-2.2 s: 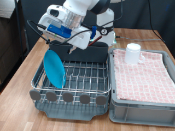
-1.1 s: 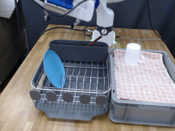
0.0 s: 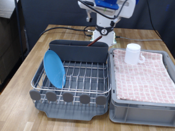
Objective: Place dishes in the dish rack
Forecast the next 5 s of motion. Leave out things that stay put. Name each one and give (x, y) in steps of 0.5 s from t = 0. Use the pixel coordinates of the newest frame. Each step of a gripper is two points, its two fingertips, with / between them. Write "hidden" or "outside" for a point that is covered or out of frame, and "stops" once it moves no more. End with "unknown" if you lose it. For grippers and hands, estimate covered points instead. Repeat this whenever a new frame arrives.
gripper: (90, 22)/(109, 26) (114, 21)/(132, 23) (128, 20)/(144, 22) (142, 21)/(156, 22) (154, 21)/(166, 20) (152, 29)/(162, 27) (150, 37)/(159, 33) (148, 48)/(156, 43) (146, 55)/(154, 49) (144, 58)/(151, 52) (141, 60)/(148, 53)

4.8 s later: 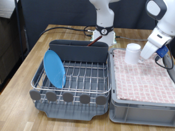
white mug: (133, 54) (133, 54) (133, 54) (135, 52) (139, 45) (142, 35) (142, 32) (135, 35) (129, 38) (122, 41) (117, 41)
gripper: (143, 60)/(149, 53) (140, 61)/(146, 54) (141, 60)/(143, 57) (142, 58)/(142, 57) (146, 51)/(147, 51) (151, 41)/(151, 40) (151, 37)/(152, 36) (142, 40)/(144, 40) (139, 44)/(140, 44) (128, 45)/(129, 45) (122, 46)/(124, 46)

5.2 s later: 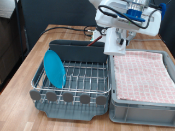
white mug: (115, 42) (113, 42) (110, 50) (109, 60) (107, 71) (106, 81) (103, 89) (102, 93) (101, 98) (101, 102) (100, 106)
gripper: (120, 46)/(123, 46) (117, 45)/(119, 46) (113, 54)/(115, 54) (111, 64)/(113, 64) (109, 77)/(111, 77) (107, 87)/(110, 87) (103, 94)/(106, 94) (102, 100)/(104, 100) (99, 103)/(106, 103) (92, 101)/(114, 102) (92, 93)/(116, 94)

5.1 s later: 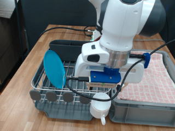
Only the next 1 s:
gripper: (92, 90)/(116, 92) (91, 75)/(116, 77) (93, 61)/(120, 64)

